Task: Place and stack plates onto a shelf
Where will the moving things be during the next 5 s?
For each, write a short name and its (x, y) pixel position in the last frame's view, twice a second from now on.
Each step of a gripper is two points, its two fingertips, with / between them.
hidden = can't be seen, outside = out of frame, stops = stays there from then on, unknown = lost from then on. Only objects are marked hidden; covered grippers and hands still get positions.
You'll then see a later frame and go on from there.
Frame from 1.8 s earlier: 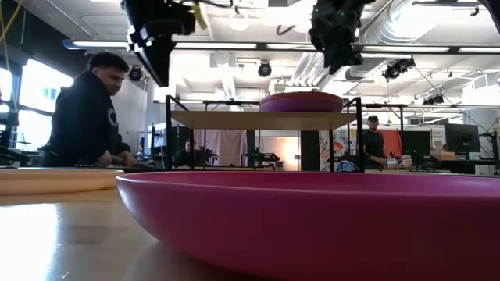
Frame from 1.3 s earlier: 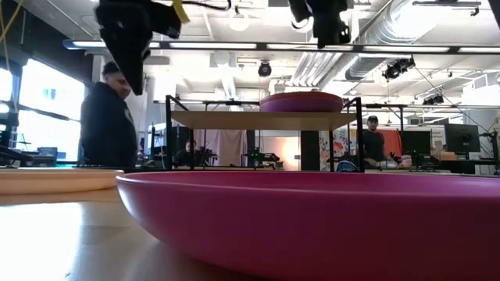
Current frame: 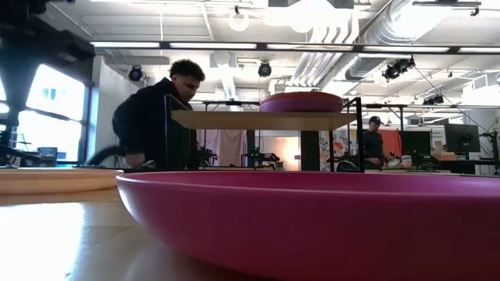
beige plate: hidden hidden hidden hidden hidden (25, 115) (106, 82) (162, 67) (194, 62) (218, 56) (233, 47)
robot's left gripper: (16, 113)/outside outside outside outside outside (35, 115)/(35, 115) (130, 65)/(130, 65) (168, 52)/(168, 52) (177, 50)/(177, 50) (195, 46)/(195, 46) (205, 41)/(205, 41)
robot's right gripper: outside outside outside outside outside outside outside outside (285, 4)/(292, 15) (267, 23)/(278, 32) (269, 32)/(274, 36)

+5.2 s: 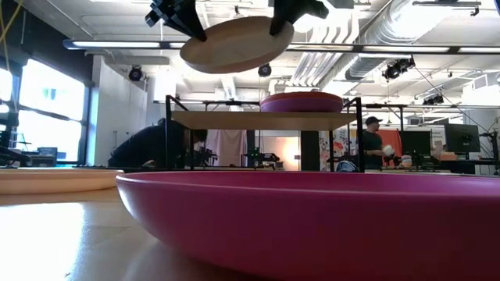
beige plate: (237, 45) (238, 44) (259, 58) (277, 59) (286, 70) (295, 80) (300, 90) (301, 96) stops
robot's left gripper: (205, 41)/(206, 41) (212, 41)/(214, 39) (221, 32)/(226, 26) (215, 5)/outside (215, 5)/outside (211, 9)/(215, 4) (209, 11)/(214, 5) (208, 12)/(213, 7) (206, 16)/(211, 12) (203, 24)/(208, 19) (199, 27)/(203, 20)
robot's right gripper: (272, 34)/(272, 35) (272, 37)/(272, 37) (287, 47)/(287, 47) (297, 53)/(297, 53) (307, 67)/(307, 67) (315, 88)/(315, 88) (319, 99)/(319, 99) (316, 98)/(319, 101) (315, 97)/(319, 102) (314, 71)/(317, 76) (295, 46)/(297, 54)

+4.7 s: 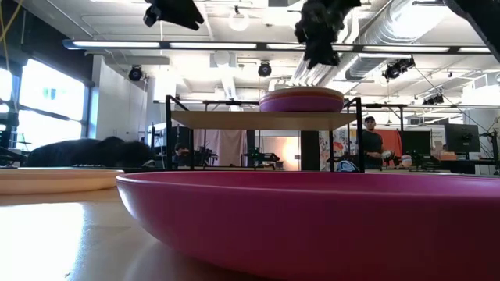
pink plate: (336, 223) (336, 223) (336, 223) (336, 223) (336, 223) (336, 223) (336, 223) (335, 223) (330, 224) (311, 224) (265, 190)
robot's left gripper: (200, 29)/(204, 24) (204, 32)/(207, 24) (196, 66)/(199, 57) (184, 102)/(188, 93) (187, 148)/(193, 138) (191, 157)/(198, 147) (193, 161)/(200, 152) (191, 180)/(197, 173) (193, 202)/(200, 195) (197, 199)/(197, 199) (184, 165)/(184, 165)
robot's right gripper: (304, 61)/(307, 67) (291, 35)/(293, 44) (289, 33)/(296, 41) (289, 21)/(297, 29) (289, 10)/(297, 19) (292, 4)/(300, 14) (291, 6)/(299, 16) stops

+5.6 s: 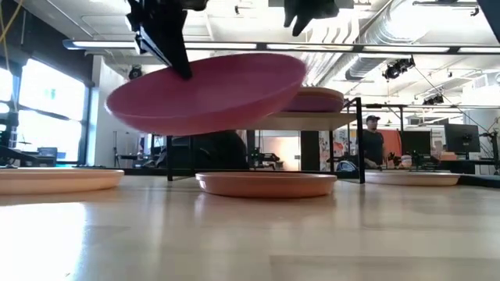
pink plate: (206, 94) (225, 85) (245, 75) (248, 69) (248, 63) (249, 59) (252, 55) (257, 51) (260, 49) (267, 51) (284, 60)
robot's left gripper: (190, 80)/(190, 80) (196, 74)/(196, 74) (215, 66)/(215, 66) (222, 50)/(222, 50) (222, 51)/(222, 51) (221, 51)/(221, 51) (226, 46)/(226, 46) (229, 43)/(229, 43) (230, 42)/(231, 41) (238, 39)/(241, 35) (235, 22)/(240, 17)
robot's right gripper: (287, 28)/(294, 35) (279, 30)/(283, 36) (274, 30)/(277, 36) (279, 36)/(281, 40) (279, 36)/(282, 40) (281, 31)/(285, 35) (281, 33)/(285, 38) (283, 37)/(284, 37) (284, 38)/(284, 38) (287, 41)/(287, 41) (298, 53)/(298, 53)

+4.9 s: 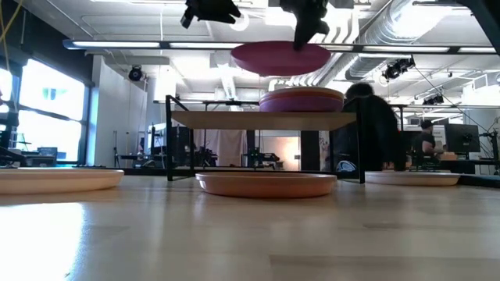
pink plate: (280, 59) (296, 64) (296, 75) (297, 85) (296, 90) (298, 86) (300, 73) (299, 68) (303, 62) (313, 51) (319, 46)
robot's right gripper: (295, 50)/(295, 50) (311, 62)/(311, 62) (315, 82)/(315, 82) (314, 88)/(314, 88) (313, 90)/(313, 90) (314, 88)/(314, 88) (318, 72)/(318, 72) (315, 65)/(315, 65) (325, 43)/(325, 43) (359, 30)/(359, 30) (338, 47)/(338, 47)

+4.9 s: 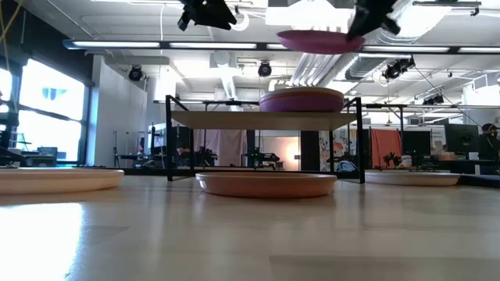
pink plate: (320, 42) (312, 62) (304, 82) (301, 91) stops
robot's right gripper: (346, 41)/(346, 41) (328, 76)/(328, 76) (325, 89)/(325, 89) (325, 89)/(325, 89) (326, 89)/(326, 89) (326, 89)/(326, 89) (328, 90)/(328, 90) (325, 88)/(325, 88) (324, 87)/(329, 91) (319, 67)/(323, 72) (310, 58)/(313, 64)

